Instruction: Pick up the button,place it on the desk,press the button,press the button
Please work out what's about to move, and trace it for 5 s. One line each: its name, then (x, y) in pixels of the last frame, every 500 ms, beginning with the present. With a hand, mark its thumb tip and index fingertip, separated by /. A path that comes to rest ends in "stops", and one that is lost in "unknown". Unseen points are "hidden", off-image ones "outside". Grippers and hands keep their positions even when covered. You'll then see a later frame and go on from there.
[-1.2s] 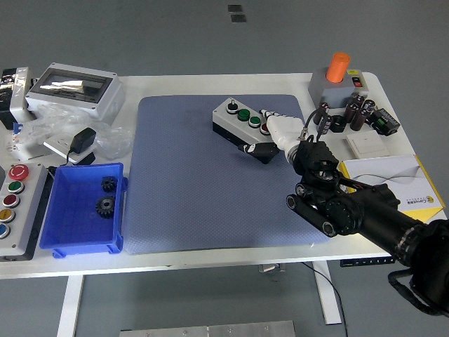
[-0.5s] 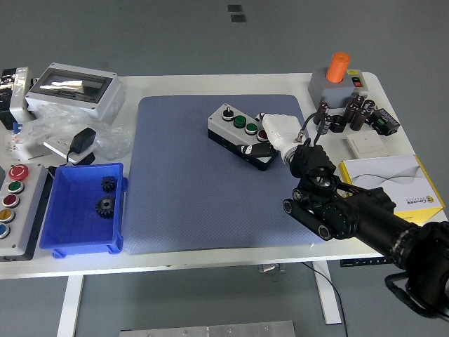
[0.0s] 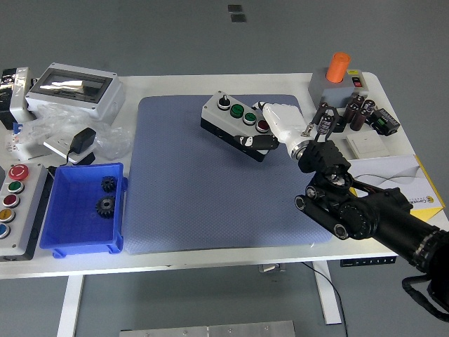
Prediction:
grey push-button box: (236, 126) (199, 177) (206, 184) (214, 182) (217, 181) stops
white five-fingered robot hand: (235, 138)/(253, 107) (207, 196)/(204, 153) (212, 201)/(209, 160) (220, 199)/(218, 159) (223, 193)/(219, 144) (225, 186)/(219, 126) (231, 178)/(213, 121) (235, 169)/(216, 157) (239, 178)/(224, 166) (240, 180)/(223, 170) (242, 178)/(226, 167)

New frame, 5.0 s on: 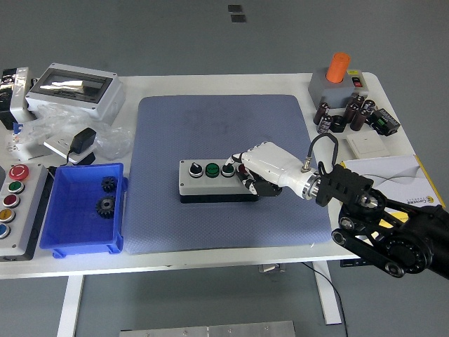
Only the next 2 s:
white five-fingered robot hand: (242, 178)/(226, 167) (241, 178)/(227, 167) (236, 152)/(220, 137) (238, 174)/(223, 137) (230, 200)/(217, 142)

